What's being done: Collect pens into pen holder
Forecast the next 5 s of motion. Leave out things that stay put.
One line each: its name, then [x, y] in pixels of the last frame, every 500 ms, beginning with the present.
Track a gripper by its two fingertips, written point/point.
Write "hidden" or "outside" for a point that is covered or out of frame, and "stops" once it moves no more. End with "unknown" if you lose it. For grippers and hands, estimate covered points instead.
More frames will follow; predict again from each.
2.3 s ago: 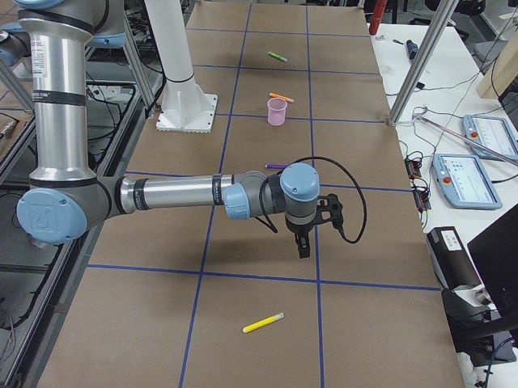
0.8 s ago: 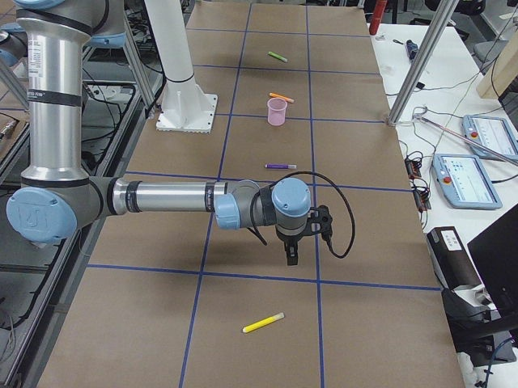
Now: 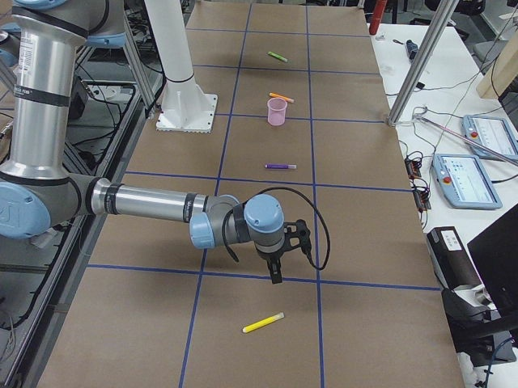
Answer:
yellow pen: [263, 323] [263, 323] [263, 323] [263, 323] [263, 322] [263, 322] [262, 322] [268, 307] [275, 289] [283, 259] [293, 196]
robot's left gripper: outside/[280, 4] outside/[280, 5] outside/[280, 5] outside/[280, 5] outside/[280, 5] outside/[280, 5] outside/[280, 5] outside/[281, 5] [283, 0]/[281, 5] [287, 2]/[283, 6] [289, 17]/[284, 21]
robot's right gripper: [272, 240]/[277, 268] [272, 286]/[281, 314] [268, 295]/[279, 322] [271, 299]/[281, 325] [268, 304]/[276, 326] [267, 305]/[274, 323] [266, 313]/[270, 322] [276, 310]/[278, 315] [283, 299]/[285, 305] [297, 259]/[298, 264] [305, 201]/[306, 206]

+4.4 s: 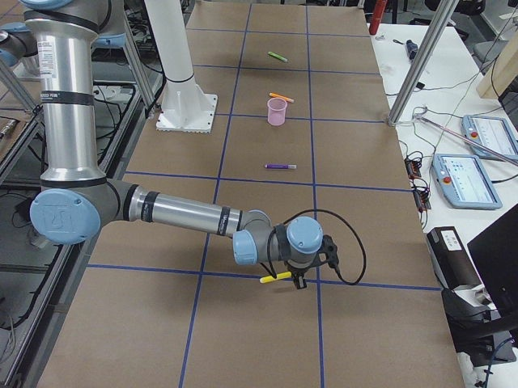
yellow pen: [281, 276] [291, 213] [300, 150] [297, 123] [289, 110] [283, 99] [281, 103] [279, 106] stops
robot's left gripper: [286, 1]/[282, 5] [289, 13]/[284, 17] [291, 25]/[285, 30] [293, 29]/[285, 35] [294, 31]/[286, 36] [293, 33]/[285, 39] [292, 40]/[283, 46] [285, 50]/[275, 55] [285, 53]/[276, 58] stops
robot's right gripper: [293, 272]/[294, 277] [303, 218]/[304, 222] [312, 146]/[312, 150] [305, 101]/[304, 105] [296, 92]/[295, 96] [291, 95]/[290, 98] [289, 87]/[287, 101] [288, 82]/[285, 100] [292, 89]/[289, 108] [293, 93]/[290, 112] [294, 93]/[291, 112]

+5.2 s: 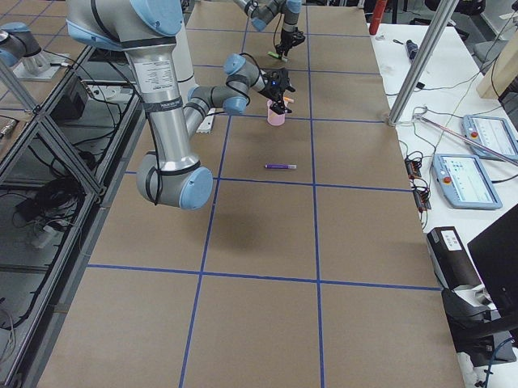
green pen: [278, 57] [280, 56] [282, 57] [286, 64] [290, 71] [292, 81] [283, 91] hidden hidden hidden hidden
robot's left gripper: [284, 57]/[280, 60] [283, 58]/[281, 59] [286, 58]/[284, 59] [293, 66]/[291, 67] [296, 78]/[293, 79] [297, 81]/[294, 83] [286, 92]/[283, 94] [286, 99]/[283, 101] [287, 97]/[281, 101] [290, 86]/[277, 95] [293, 73]/[283, 81]
robot's right gripper: [294, 93]/[291, 112] [295, 93]/[292, 112] [303, 99]/[299, 119] [310, 129]/[308, 149] [312, 146]/[311, 166] [313, 149]/[312, 169] [313, 150]/[312, 171] [313, 151]/[312, 171] [314, 150]/[312, 170] [313, 150]/[311, 170] [299, 152]/[297, 172]

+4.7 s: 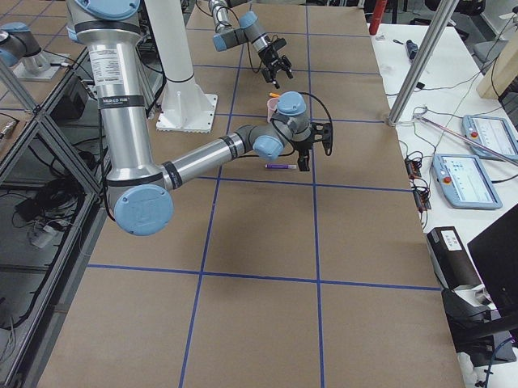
purple pen: [281, 167] [281, 167] [281, 167] [281, 167] [281, 167] [281, 166] [281, 165] [280, 164] [281, 154] [284, 131] [287, 107]
robot's left gripper: [291, 80]/[279, 89] [294, 70]/[286, 79] [297, 66]/[290, 73] stops
robot's right gripper: [309, 150]/[307, 170] [293, 153]/[292, 171] [281, 153]/[280, 167] [283, 156]/[284, 168] [286, 160]/[287, 170] [286, 162]/[287, 170] [286, 163]/[286, 171] [285, 165]/[285, 170] [287, 155]/[287, 158] [291, 126]/[291, 129] [292, 99]/[291, 102]

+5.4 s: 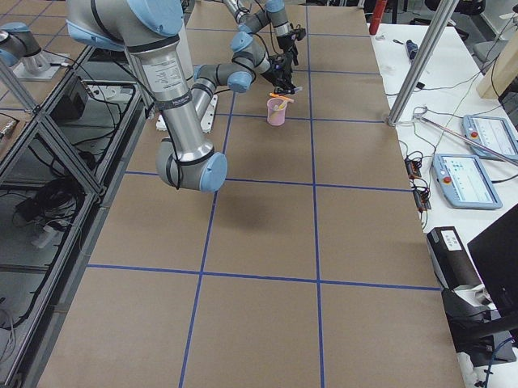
purple pen: [289, 91] [286, 94] [282, 98] [280, 104] [277, 111] hidden hidden hidden hidden hidden hidden
robot's left gripper: [296, 67]/[291, 74] [296, 67]/[291, 74] [296, 67]/[290, 74] [296, 67]/[290, 74] [297, 71]/[292, 79] [298, 78]/[291, 87] [295, 85]/[287, 94] [291, 89]/[284, 98] [291, 92]/[284, 101] [289, 95]/[284, 102] [287, 97]/[284, 102]
robot's right gripper: [295, 91]/[294, 94] [289, 93]/[288, 96] [288, 97]/[288, 100] [285, 98]/[284, 102] [285, 93]/[282, 105] [289, 98]/[287, 114] [284, 125]/[282, 142] [282, 141]/[280, 158] [286, 148]/[286, 165] stops

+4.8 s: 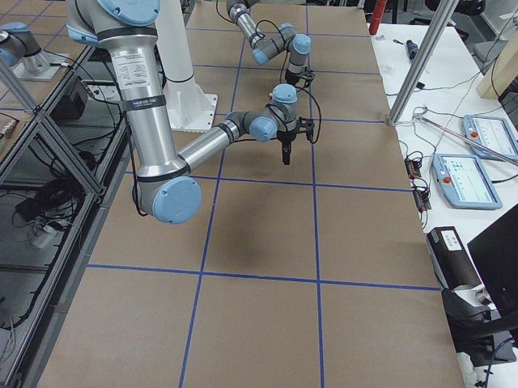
orange pen: [281, 97] [283, 92] [286, 87] [283, 88] [281, 89] [280, 89] hidden hidden hidden [277, 111] [277, 111]
robot's left gripper: [288, 96]/[283, 102] [286, 99]/[285, 100] [294, 90]/[293, 92] [300, 81]/[299, 83] [292, 89]/[291, 90] [288, 92]/[286, 94] [287, 93]/[286, 95] [290, 87]/[283, 95] [305, 71]/[300, 80] [318, 37]/[312, 46] [307, 12]/[304, 20]
robot's right gripper: [287, 148]/[287, 164] [287, 149]/[287, 165] [290, 149]/[289, 166] [291, 149]/[291, 166] [292, 149]/[291, 166] [292, 150]/[291, 166] [292, 150]/[291, 166] [292, 149]/[291, 166] [302, 152]/[302, 169] [318, 182]/[320, 203] [329, 223]/[333, 249]

